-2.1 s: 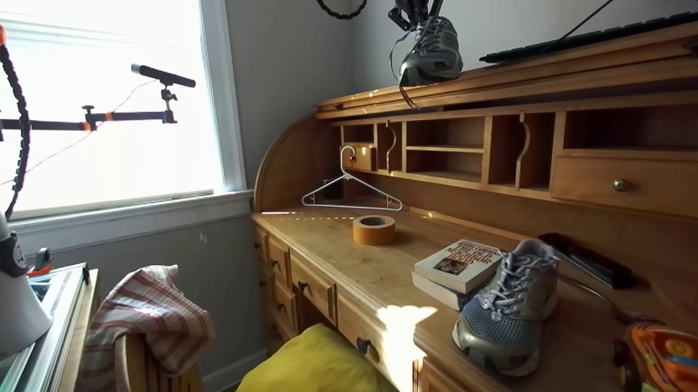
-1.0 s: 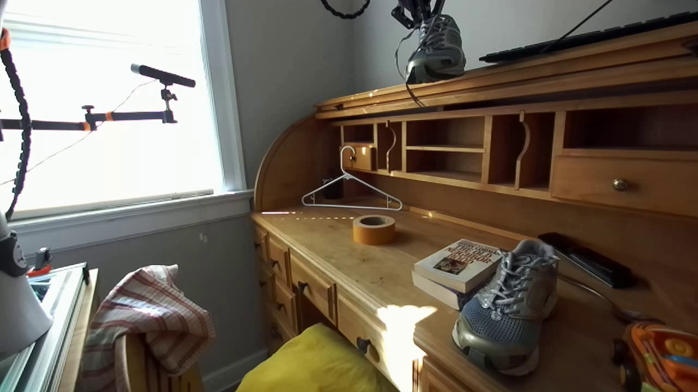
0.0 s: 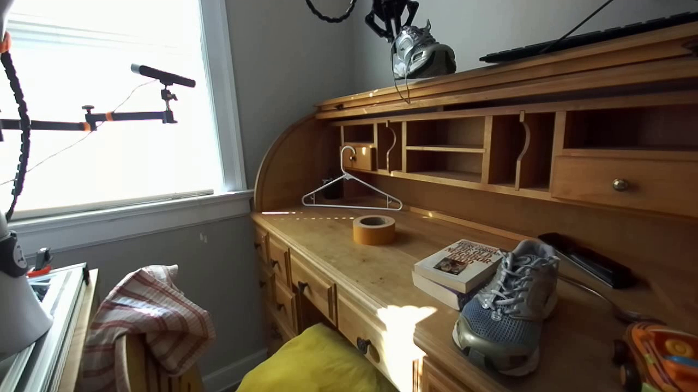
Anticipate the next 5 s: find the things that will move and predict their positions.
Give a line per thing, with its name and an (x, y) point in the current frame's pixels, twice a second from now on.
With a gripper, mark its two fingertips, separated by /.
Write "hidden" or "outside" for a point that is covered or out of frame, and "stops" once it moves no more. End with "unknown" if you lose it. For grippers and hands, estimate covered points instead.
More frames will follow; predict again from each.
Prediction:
gray and blue running shoe: (420, 54) (416, 54) (411, 55) (406, 57) (405, 57) (403, 58) (403, 57) (405, 57) (408, 57) (410, 58) (414, 59)
gripper: (401, 51)/(398, 52) (394, 52)/(391, 52) (380, 48)/(378, 48) (378, 50)/(376, 50) (379, 51)/(377, 51) (376, 51)/(375, 50) (380, 47)/(380, 46) (386, 45)/(387, 44) (393, 48)/(394, 47) stops

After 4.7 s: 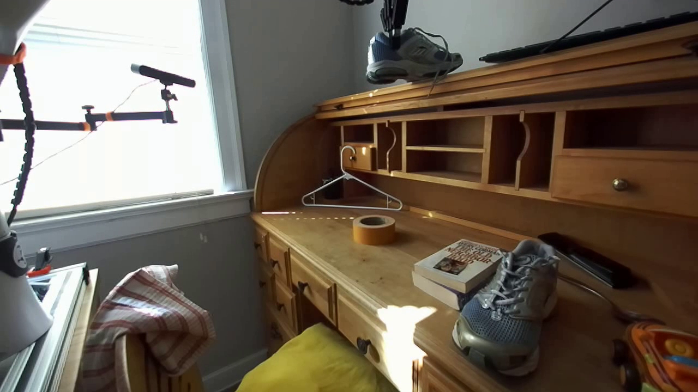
gray and blue running shoe: (411, 59) (415, 59) (418, 60) (420, 60) (422, 59) (425, 59) (435, 56) stops
gripper: (396, 49)/(397, 48) (399, 49)/(401, 49) (405, 51)/(406, 51) stops

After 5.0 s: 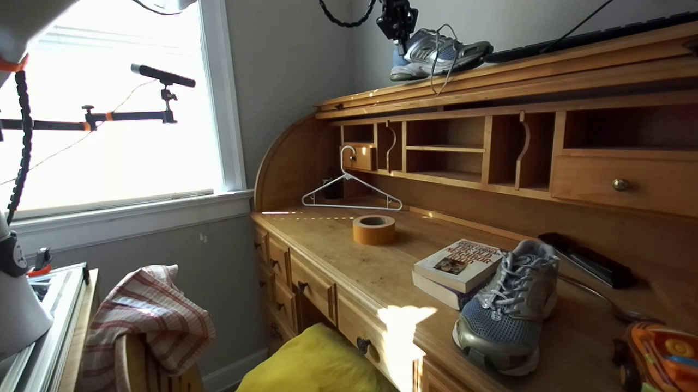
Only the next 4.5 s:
gripper: (407, 53)/(405, 54) (411, 55)/(409, 56) (412, 51)/(410, 52) (410, 52)/(409, 53) (413, 55)/(412, 56) (416, 54)/(415, 55) (424, 46)/(416, 50) (420, 29)/(407, 36) (396, 28)/(386, 27) (384, 26)/(383, 21)

